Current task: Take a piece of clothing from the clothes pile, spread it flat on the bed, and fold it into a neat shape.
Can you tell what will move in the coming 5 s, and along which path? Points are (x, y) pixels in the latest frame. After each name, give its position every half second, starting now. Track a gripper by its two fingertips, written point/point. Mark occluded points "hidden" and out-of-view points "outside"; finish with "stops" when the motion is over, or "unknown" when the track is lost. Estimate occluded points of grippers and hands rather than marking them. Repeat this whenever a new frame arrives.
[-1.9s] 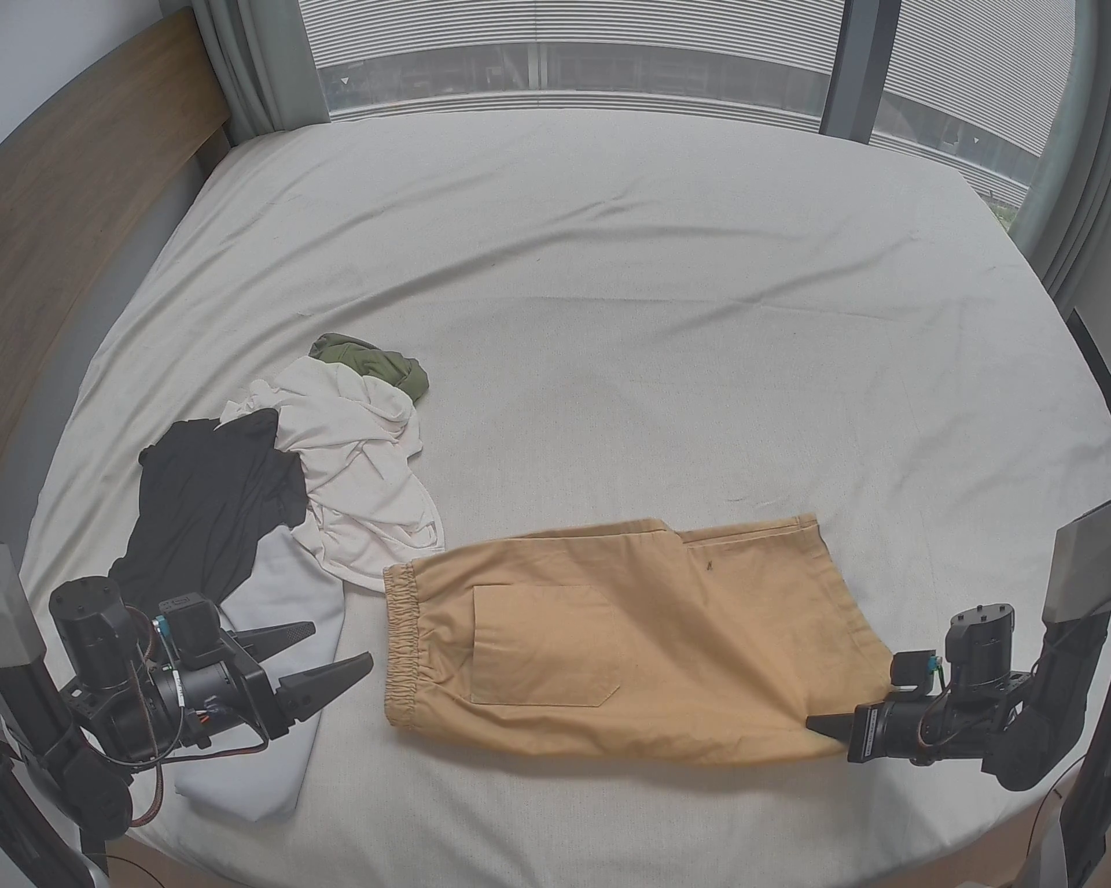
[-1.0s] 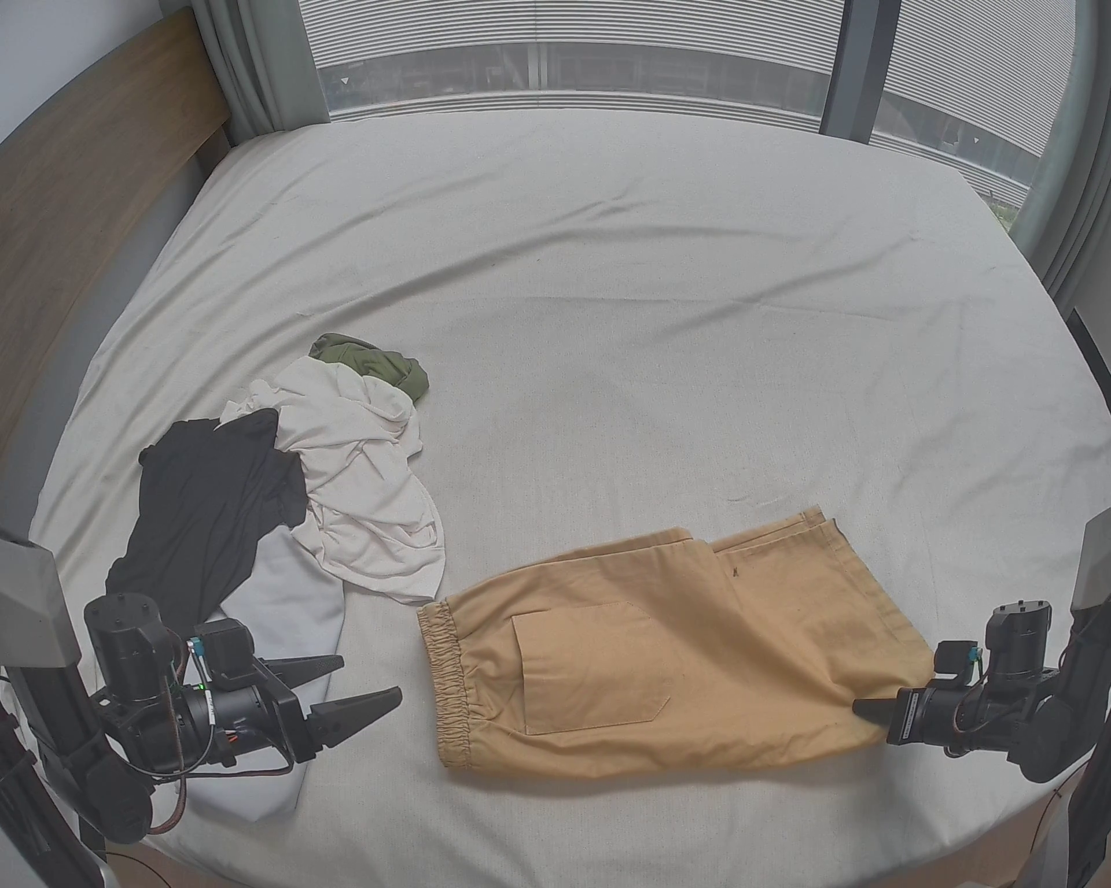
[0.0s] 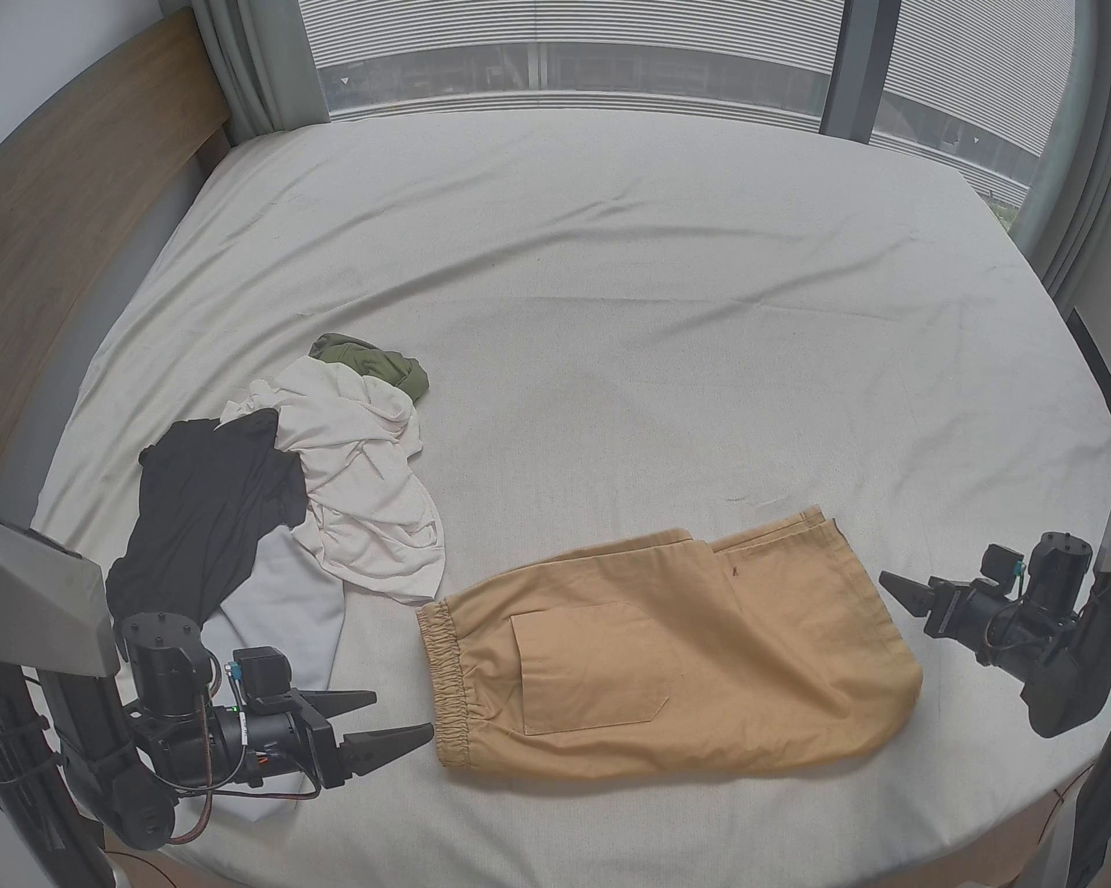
tan shorts: (673, 656) (673, 656) (673, 656) (673, 656) (673, 656) (673, 656) (670, 656) (649, 659) (616, 664) (595, 667) (574, 669)
robot's left gripper: (373, 697)/(427, 730) (381, 708)/(435, 735) (421, 702)/(476, 721) (439, 700)/(494, 715) (459, 691)/(513, 699) (472, 691)/(525, 697) (485, 683)/(491, 684) (458, 685)/(466, 685) (401, 691)/(408, 690) (351, 679)/(357, 678) (343, 670)/(349, 669)
robot's right gripper: (880, 562)/(928, 566) (855, 521)/(899, 522) (855, 513)/(899, 514) (855, 515)/(899, 516) (854, 518)/(898, 519) (850, 521)/(895, 522) (849, 522)/(894, 522) (849, 525)/(893, 525) (845, 529)/(889, 528) (838, 535)/(883, 534) (834, 541)/(879, 539)

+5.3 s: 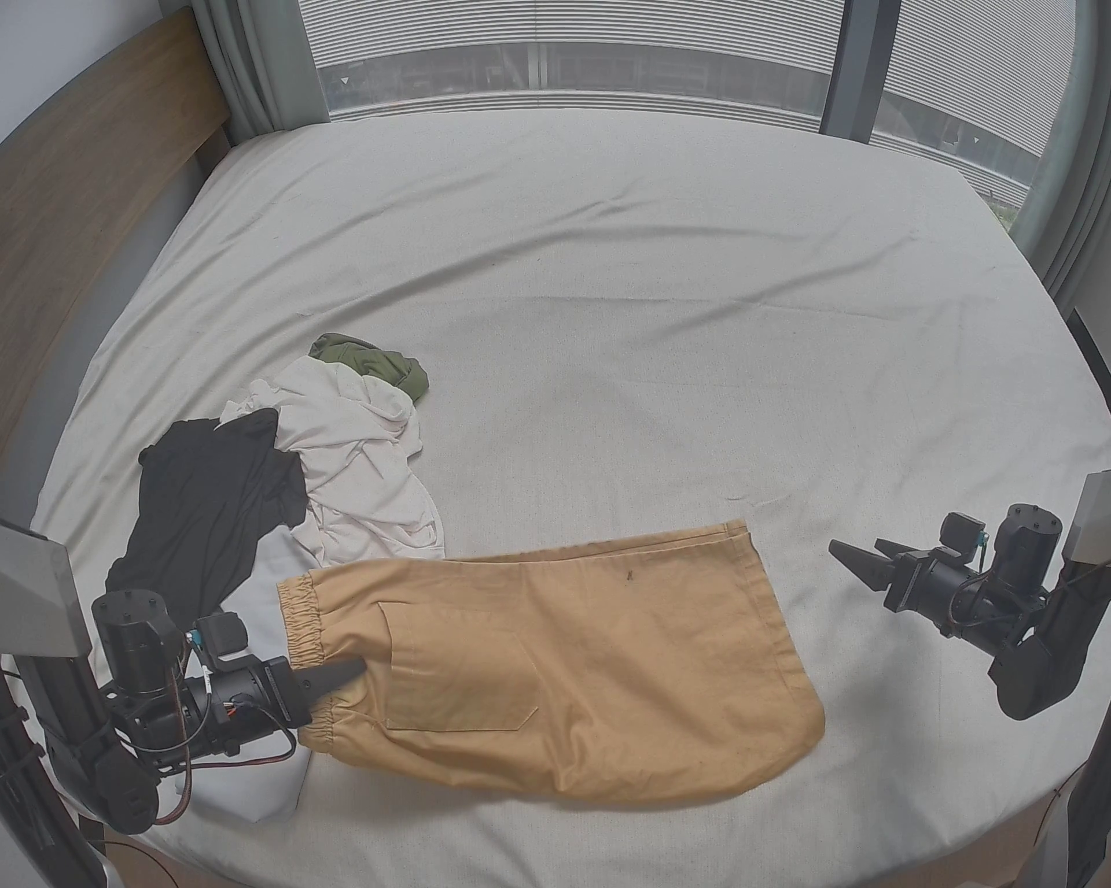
tan shorts: (561, 671) (592, 667) (624, 662) (656, 657) (671, 658) (675, 661) (675, 665) (677, 666) (684, 666) stops
robot's left gripper: (361, 665)/(367, 664) (446, 663)/(453, 663) (529, 634)/(537, 635) (610, 622)/(619, 623) (686, 634)/(696, 634) (708, 643)/(717, 643) (712, 646)/(721, 646) (693, 649)/(760, 649) (641, 620)/(716, 613) (450, 507)/(504, 478) (351, 552)/(418, 588)
robot's right gripper: (834, 541)/(879, 539) (836, 538)/(881, 537) (836, 537)/(880, 535) (835, 536)/(880, 534) (837, 533)/(881, 531) (835, 533)/(880, 531) (833, 533)/(878, 531) (834, 532)/(879, 529) (831, 540)/(876, 537) (820, 572)/(864, 564) (812, 610)/(856, 596)

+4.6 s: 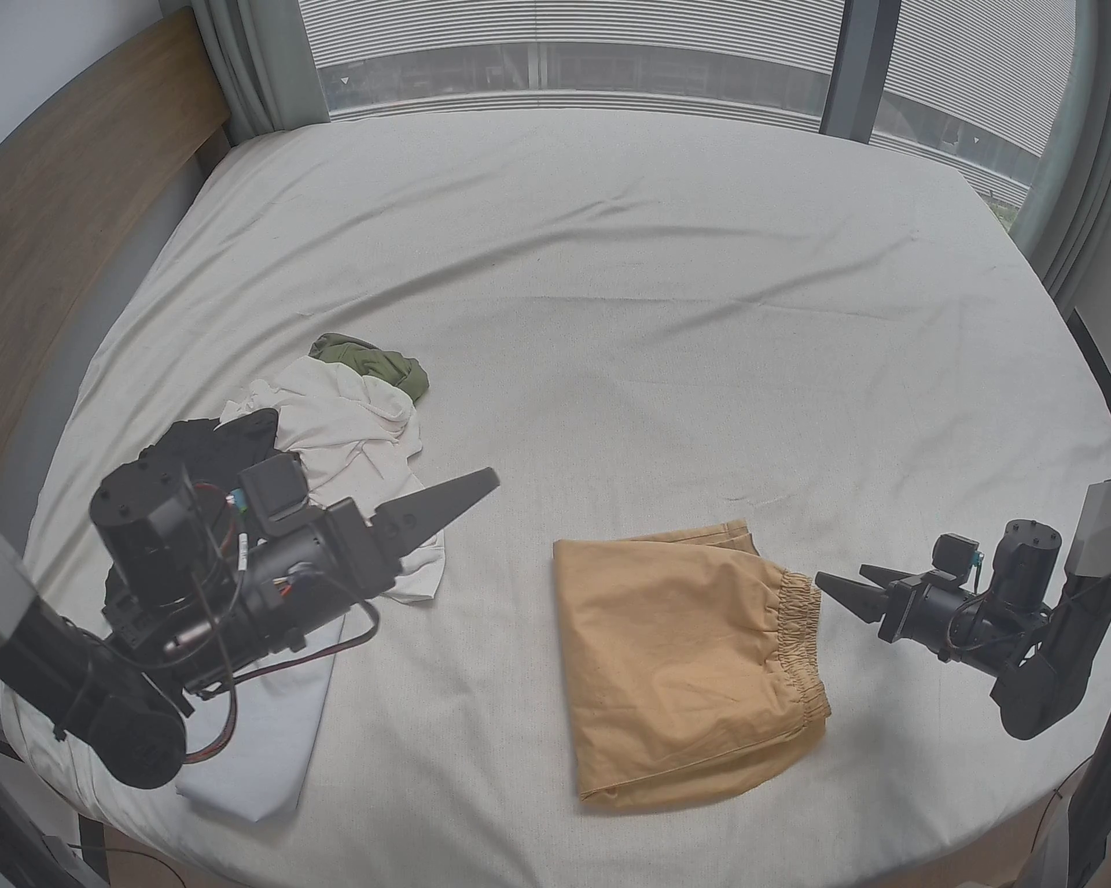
tan shorts: (686, 666) (686, 666) (686, 666) (686, 666) (686, 666) (686, 666) (682, 664) (676, 640) (668, 603) (660, 529) (658, 430)
robot's left gripper: (419, 511)/(469, 488) (342, 574)/(412, 621) (347, 626)/(414, 680) (349, 642)/(415, 695) (355, 654)/(421, 708) (359, 656)/(425, 712) (363, 660)/(429, 716) (354, 649)/(420, 704) stops
robot's right gripper: (820, 575)/(864, 567) (810, 626)/(854, 608) (790, 700)/(835, 673) (757, 724)/(800, 702) (743, 716)/(783, 700) (740, 713)/(780, 697) (755, 708)/(761, 706) (745, 669)/(750, 666) (725, 574)/(730, 571) (715, 459)/(719, 460) (712, 346)/(717, 350)

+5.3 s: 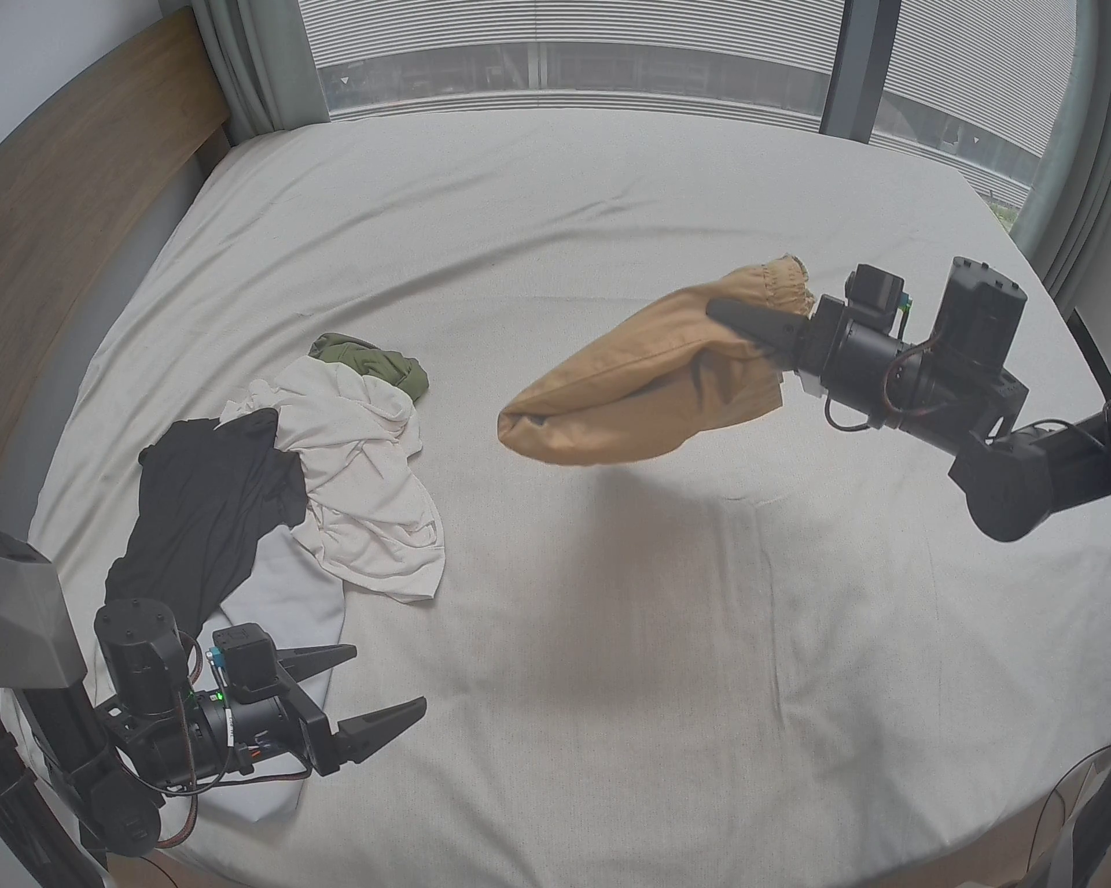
tan shorts: (660, 373) (657, 306) (641, 329) (621, 386) (619, 420) (624, 428) stops
robot's left gripper: (355, 650)/(421, 704) (356, 651)/(422, 704) (357, 652)/(423, 704) (358, 652)/(423, 704) (358, 652)/(423, 705) (357, 652)/(422, 704) (357, 633)/(422, 682) (328, 579)/(404, 641) (217, 540)/(295, 563) (102, 551)/(159, 551) (72, 688)/(130, 719)
robot's right gripper: (711, 288)/(716, 294) (697, 231)/(702, 238) (666, 270)/(672, 276) (656, 363)/(663, 368) (654, 466)/(661, 470) (646, 474)/(688, 494) (735, 478)/(786, 496) (879, 467)/(916, 468) (1058, 609)/(1060, 561) (1097, 724)/(1104, 649) (1092, 751)/outside

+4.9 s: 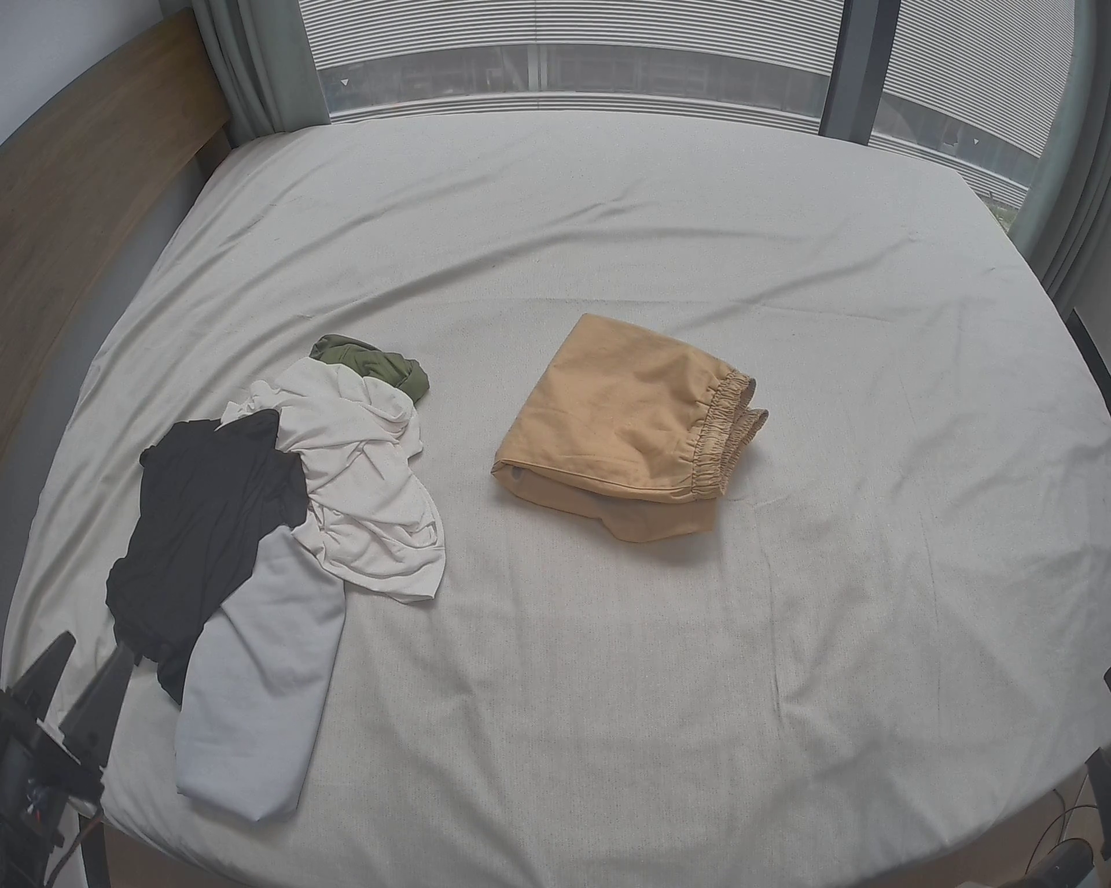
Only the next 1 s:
robot's left gripper: (69, 651)/(123, 671) (57, 744)/(135, 788) (46, 742)/(123, 783)
robot's right gripper: (1098, 745)/outside (1044, 752)/(1105, 690) (1069, 718)/outside

